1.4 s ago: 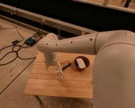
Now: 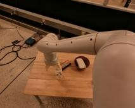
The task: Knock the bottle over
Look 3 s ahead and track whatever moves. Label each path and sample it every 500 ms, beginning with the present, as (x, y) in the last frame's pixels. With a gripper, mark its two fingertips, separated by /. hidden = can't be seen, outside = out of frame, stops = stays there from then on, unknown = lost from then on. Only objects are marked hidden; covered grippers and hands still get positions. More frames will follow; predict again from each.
small bottle with white label: (59, 73) (59, 73) (59, 73) (59, 73) (64, 73) (68, 73) (71, 73)
robot's right gripper: (47, 71)/(61, 70) (47, 71)/(61, 70) (50, 70)/(63, 68) (53, 67)/(66, 66) (61, 65)/(73, 65) (66, 65)/(78, 66) (66, 65)/(78, 66)

